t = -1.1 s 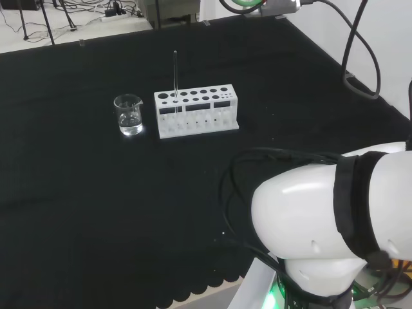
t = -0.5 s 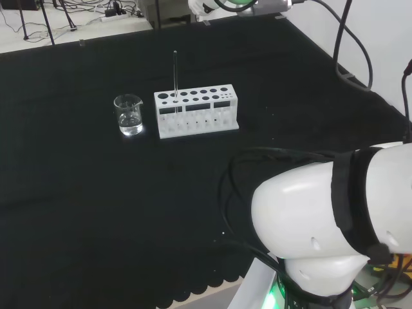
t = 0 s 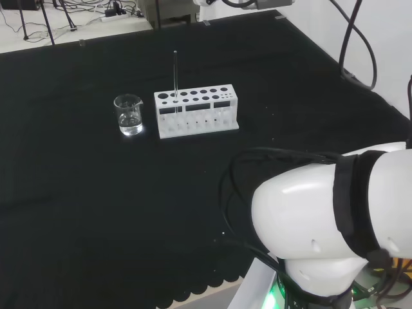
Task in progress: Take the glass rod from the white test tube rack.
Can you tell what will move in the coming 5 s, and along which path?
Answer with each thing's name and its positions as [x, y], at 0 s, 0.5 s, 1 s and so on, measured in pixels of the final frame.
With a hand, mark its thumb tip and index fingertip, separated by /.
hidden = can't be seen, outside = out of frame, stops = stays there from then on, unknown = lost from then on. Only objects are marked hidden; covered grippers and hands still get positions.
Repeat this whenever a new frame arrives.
white robot hand: [198, 1]/[203, 0] [192, 2]/[195, 0] [183, 4]/[185, 0] [174, 7]/[174, 0] [168, 13]/[166, 0] [167, 24]/[164, 2] [169, 34]/[164, 6] [171, 44]/[165, 10] [172, 53]/[167, 24] [173, 62]/[169, 39] [174, 67]/[172, 50]

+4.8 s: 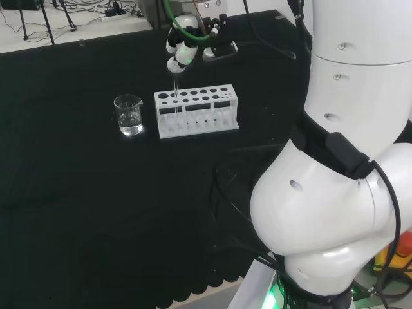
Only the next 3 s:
clear glass rod: [176, 88] [176, 88] [177, 88] [178, 88] [176, 83] [175, 73] [175, 61]
white robot hand: [174, 67]/[171, 49] [175, 66]/[173, 52] [177, 66]/[174, 56] [179, 67]/[174, 58] [177, 61]/[170, 50] [175, 50]/[168, 37] [174, 38]/[166, 24]

